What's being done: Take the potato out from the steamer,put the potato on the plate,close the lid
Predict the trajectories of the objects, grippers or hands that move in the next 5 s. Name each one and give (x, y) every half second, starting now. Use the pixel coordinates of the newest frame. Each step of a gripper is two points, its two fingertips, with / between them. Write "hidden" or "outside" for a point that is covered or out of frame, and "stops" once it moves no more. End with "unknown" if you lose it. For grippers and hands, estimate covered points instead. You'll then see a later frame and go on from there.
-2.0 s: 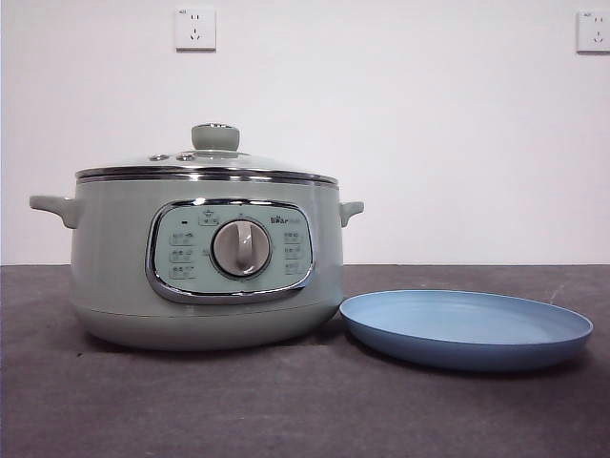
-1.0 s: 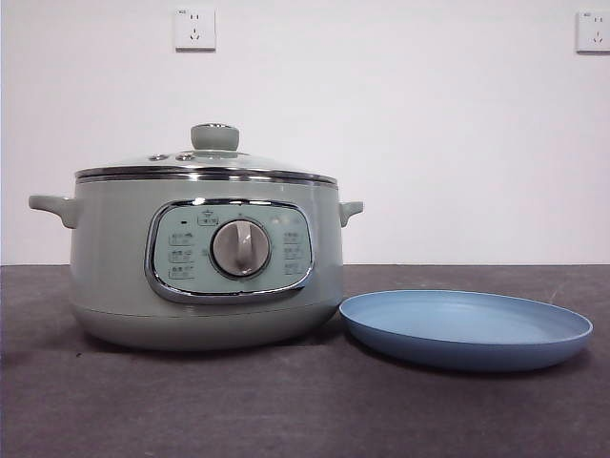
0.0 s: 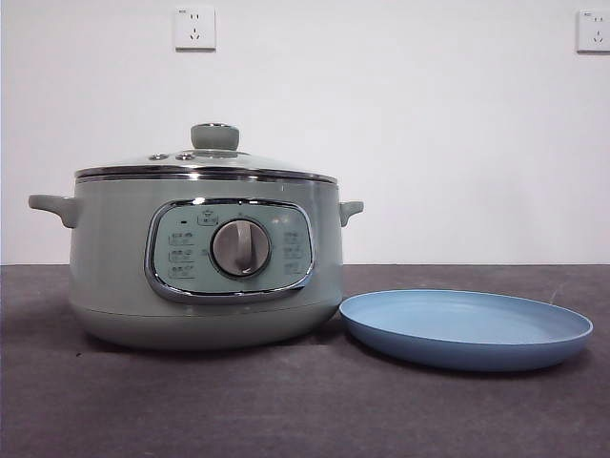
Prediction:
glass lid with knob: (207, 158) (207, 158) (207, 158) (207, 158) (207, 158) (207, 158) (207, 158) (207, 158) (207, 158) (204, 148) (192, 2)
left gripper: outside outside outside outside (176, 62)/(238, 22) (180, 134)/(244, 110) (182, 146)/(242, 128) (190, 149)/(240, 139) (196, 149)/(241, 144) (193, 138)/(237, 135) outside

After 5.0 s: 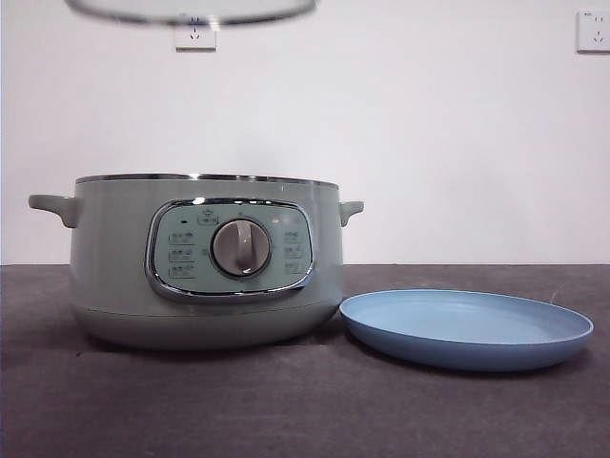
brown potato: hidden hidden hidden hidden hidden hidden hidden (471, 2) (460, 161) (469, 306) (469, 306)
right gripper: outside outside outside (164, 79)/(246, 116) (178, 190)/(249, 200) (206, 196)/(246, 200) outside outside (429, 153)/(480, 144) (434, 289)/(485, 286) (419, 219)/(505, 235)

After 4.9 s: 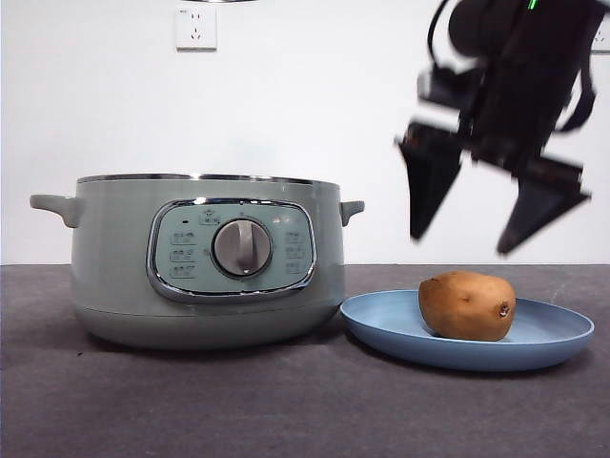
glass lid with knob: hidden (215, 1) (216, 70) (212, 141) (207, 158) stops
left gripper: outside outside (210, 97)/(250, 95) (206, 124)/(247, 122) (201, 147)/(242, 143) (200, 147)/(241, 144) (197, 101)/(247, 87) outside outside outside outside
right gripper: (416, 239)/(502, 253) (440, 80)/(526, 113) (474, 8)/(556, 31) (491, 0)/(571, 11) (490, 0)/(569, 11) (490, 0)/(569, 10) (490, 0)/(569, 10) outside outside outside outside

